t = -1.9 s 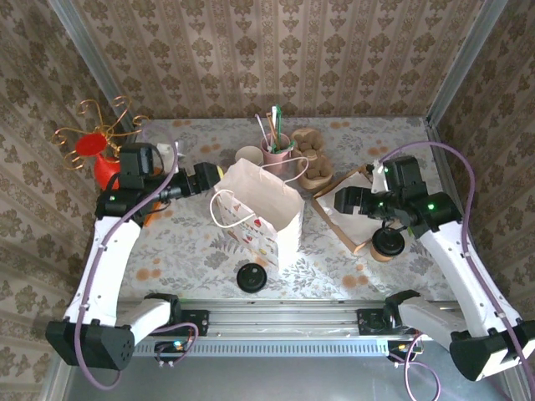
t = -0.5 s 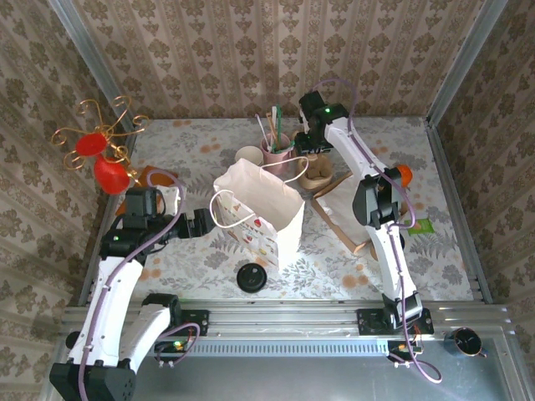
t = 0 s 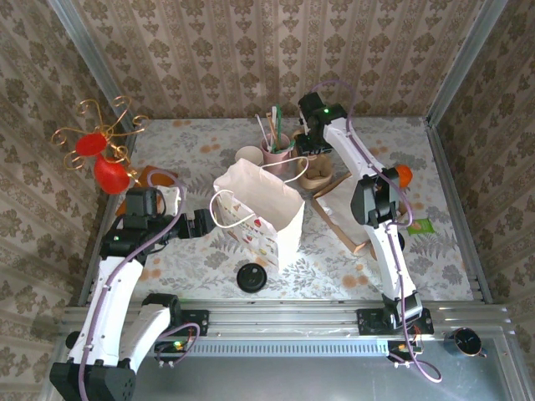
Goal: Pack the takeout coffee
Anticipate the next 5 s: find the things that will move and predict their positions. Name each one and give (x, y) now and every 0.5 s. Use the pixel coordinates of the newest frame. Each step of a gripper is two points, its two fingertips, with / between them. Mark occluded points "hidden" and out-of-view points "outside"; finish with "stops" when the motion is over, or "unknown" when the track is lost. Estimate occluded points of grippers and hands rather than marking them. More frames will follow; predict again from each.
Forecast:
brown pulp cup carrier: (312, 156) (312, 156) (314, 149) (328, 142) (351, 144) (356, 139) (308, 134) (265, 142) (252, 156) (255, 173) (259, 189)
robot's left gripper: (188, 220)/(214, 218) (188, 219)/(214, 217) (188, 219)/(214, 217) (188, 218)/(213, 217) (189, 220)/(214, 218) (189, 223)/(213, 220) (190, 233)/(209, 225) (193, 232)/(208, 229) (210, 205)/(217, 203) (230, 210)/(230, 210) (229, 212)/(229, 212)
robot's right gripper: (306, 153)/(319, 150) (306, 152)/(316, 150) (308, 145)/(318, 142) (321, 138)/(331, 137) (350, 141)/(362, 141) (358, 135)/(370, 136) (311, 123)/(319, 124) (259, 139)/(263, 140) (253, 152)/(257, 152) (251, 174)/(255, 173) (256, 186)/(261, 186)

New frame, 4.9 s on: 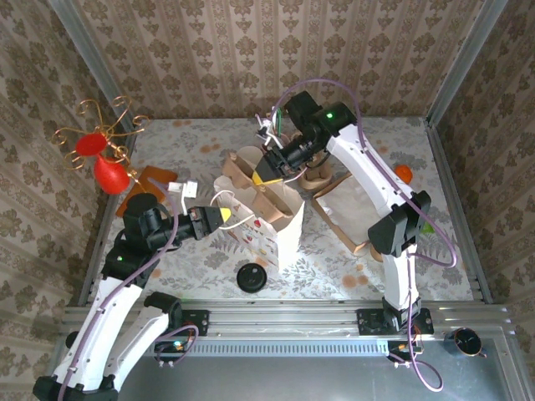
brown pulp cup carrier: (257, 187) (263, 195) (265, 196) (265, 200) (265, 207) (266, 209) (263, 207) (259, 204) (260, 209) (260, 211) (261, 214)
robot's right gripper: (255, 183)/(260, 183) (261, 190)/(266, 190) (264, 192)/(270, 191) (263, 198)/(270, 194) (260, 205)/(268, 198) (261, 207)/(269, 198) (260, 210)/(268, 202) (250, 202)/(259, 195) (258, 215)/(266, 208) (258, 216)/(266, 208) (260, 221)/(268, 214)

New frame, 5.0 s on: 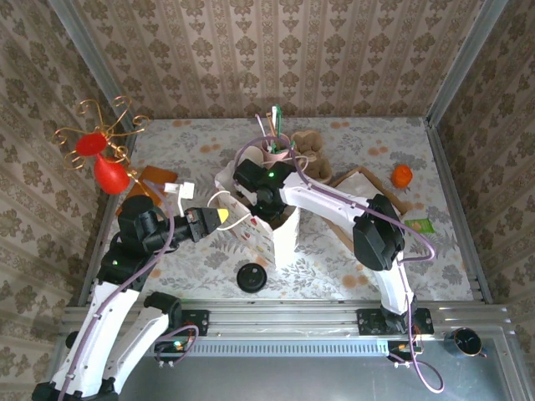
robot's left gripper: (227, 212)/(228, 212) (228, 213)/(228, 213) (227, 214)/(227, 214) (226, 217)/(226, 217) (226, 218)/(226, 218) (225, 223)/(225, 223) (227, 221)/(227, 221) (228, 218)/(228, 218) (226, 213)/(229, 212) (223, 210)/(232, 210) (211, 203)/(224, 204)
robot's right gripper: (260, 221)/(268, 214) (260, 229)/(268, 222) (257, 233)/(271, 221) (250, 232)/(273, 214) (252, 230)/(273, 214) (255, 223)/(272, 211) (252, 216)/(270, 204) (251, 205)/(270, 193) (257, 199)/(276, 187) (264, 196)/(283, 183) (268, 193)/(288, 180)

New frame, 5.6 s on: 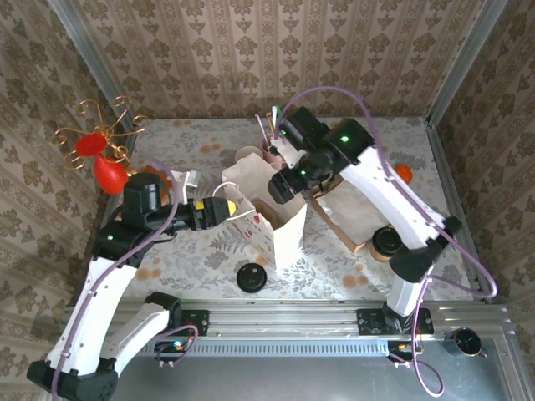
white paper bag: (264, 211) (264, 211) (263, 205) (263, 198) (261, 197) stops
brown pulp cup carrier: (263, 217) (263, 217) (263, 211) (262, 202) (260, 203) (259, 205) stops
robot's left gripper: (219, 208)/(234, 207) (230, 211)/(231, 211) (218, 198)/(218, 198) (215, 199)/(215, 199) (207, 198)/(225, 194) (199, 196)/(219, 195) (204, 207)/(222, 205) stops
robot's right gripper: (279, 192)/(302, 178) (288, 186)/(289, 185) (288, 170)/(288, 170) (290, 164)/(293, 163) (272, 170)/(303, 154) (286, 176)/(318, 159) (271, 185)/(285, 176) (269, 192)/(279, 185) (270, 195)/(281, 187) stops

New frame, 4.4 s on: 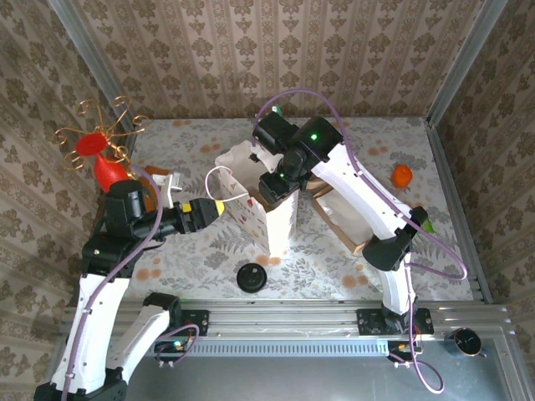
robot's right gripper: (270, 196)/(281, 188) (272, 197)/(283, 189) (271, 195)/(282, 187) (278, 179)/(292, 169) (345, 188)/(383, 181) (379, 218)/(415, 221) (379, 226)/(411, 231) (379, 236)/(407, 241) (377, 235)/(404, 241) (378, 238)/(401, 244) (375, 240)/(396, 245)

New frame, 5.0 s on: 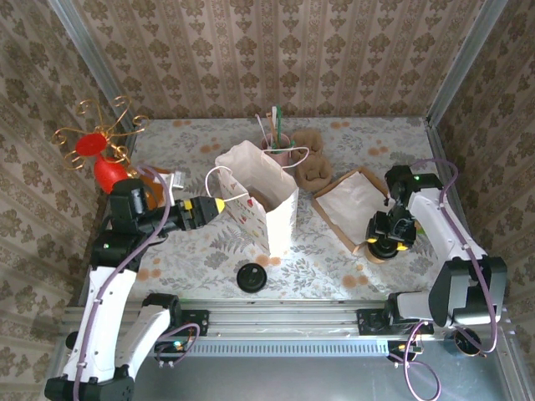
coffee cup with black lid: (382, 247) (367, 236) (332, 243) (328, 247) (328, 248) (331, 241) (338, 202) (309, 153) (260, 160) (270, 184) (286, 198)
robot's left gripper: (209, 205)/(223, 203) (208, 207)/(222, 206) (206, 212)/(220, 210) (207, 215)/(221, 211) (207, 215)/(221, 210) (206, 215)/(220, 210) (209, 210)/(223, 205) (218, 187)/(225, 183) (236, 192)/(237, 192) (237, 196)/(237, 196) (257, 205)/(257, 205)
robot's right gripper: (375, 240)/(397, 245) (360, 228)/(382, 227) (324, 243)/(344, 237) (320, 248)/(341, 240) (318, 247)/(341, 238) (319, 246)/(340, 237) (336, 197)/(361, 191) (306, 156)/(331, 148) (256, 165)/(276, 153) (264, 190)/(283, 177) (286, 203)/(306, 189)

